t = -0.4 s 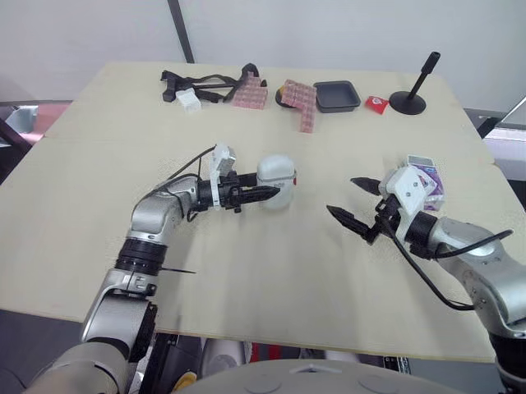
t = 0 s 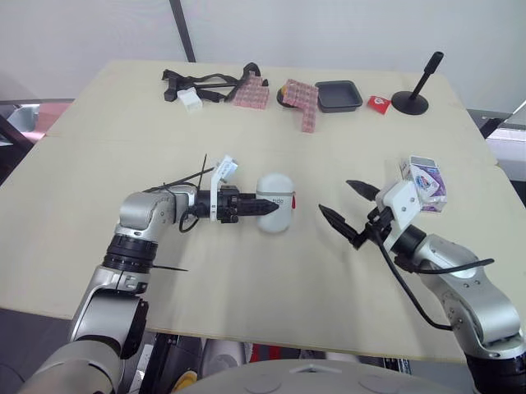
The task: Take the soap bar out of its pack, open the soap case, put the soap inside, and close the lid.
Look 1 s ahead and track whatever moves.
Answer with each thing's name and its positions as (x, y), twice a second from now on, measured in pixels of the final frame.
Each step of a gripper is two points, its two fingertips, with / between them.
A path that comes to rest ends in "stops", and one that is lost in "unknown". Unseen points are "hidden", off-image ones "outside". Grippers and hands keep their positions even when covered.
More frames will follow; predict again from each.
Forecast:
white soap case with red tab: (275, 203) (285, 213) (280, 212)
left gripper: (279, 206)/(276, 199) (291, 213)/(287, 211) (277, 199)/(271, 201)
right gripper: (318, 204)/(346, 181) (316, 218)/(340, 193) (316, 220)/(339, 194)

